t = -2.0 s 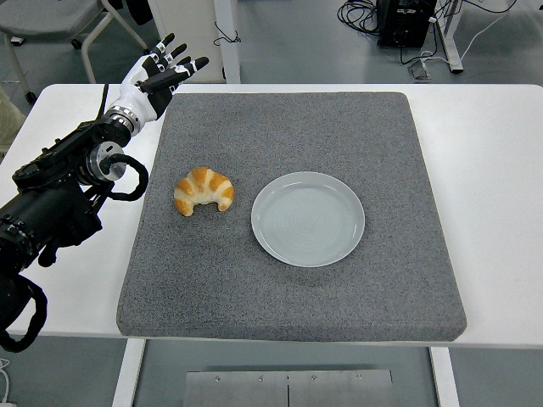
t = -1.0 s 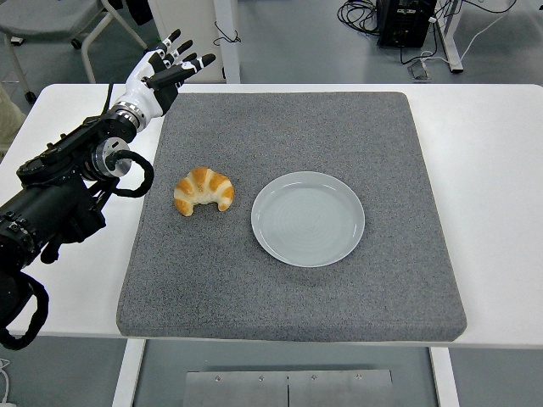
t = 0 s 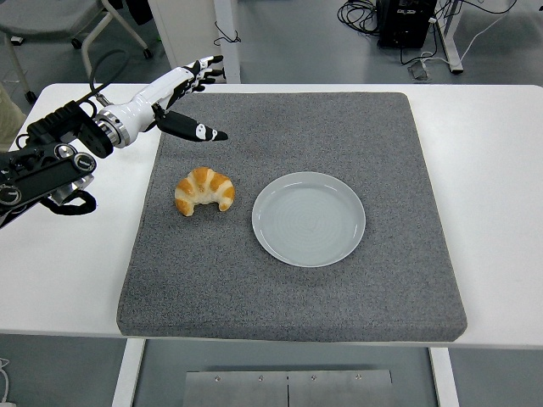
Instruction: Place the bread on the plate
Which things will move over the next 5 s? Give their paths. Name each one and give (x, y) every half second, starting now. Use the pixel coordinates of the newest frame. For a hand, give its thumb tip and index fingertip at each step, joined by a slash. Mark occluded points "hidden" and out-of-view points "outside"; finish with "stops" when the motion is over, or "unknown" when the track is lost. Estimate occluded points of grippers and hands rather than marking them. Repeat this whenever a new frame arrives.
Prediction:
golden croissant: (204, 189) (204, 189) (204, 189) (204, 189) (204, 189) (205, 184) (199, 156) (200, 105) (219, 54) (305, 84) (356, 161)
black and white robot hand: (227, 137)/(221, 58) (193, 170)/(210, 91) (193, 200)/(223, 128) (215, 207)/(247, 142) (210, 211)/(243, 147) (210, 204)/(236, 162) (206, 173)/(226, 145) (208, 124)/(230, 97) (226, 76)/(253, 48) (307, 108)/(341, 83) (353, 181)/(391, 164)

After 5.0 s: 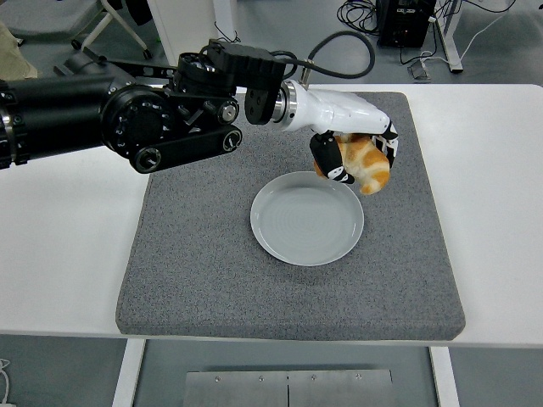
golden croissant: (356, 161) (337, 188) (315, 199) (307, 210) (314, 206) (307, 211) stops
black and white robot hand: (353, 181)/(391, 164) (334, 206)/(370, 190) (313, 215)/(346, 201) (305, 226)/(336, 210) (310, 221)/(363, 184) (314, 211)/(374, 165) (331, 151)/(381, 73) (313, 47)/(277, 1) (246, 0)/(203, 0) (207, 9)/(175, 0) (190, 32)/(157, 18)

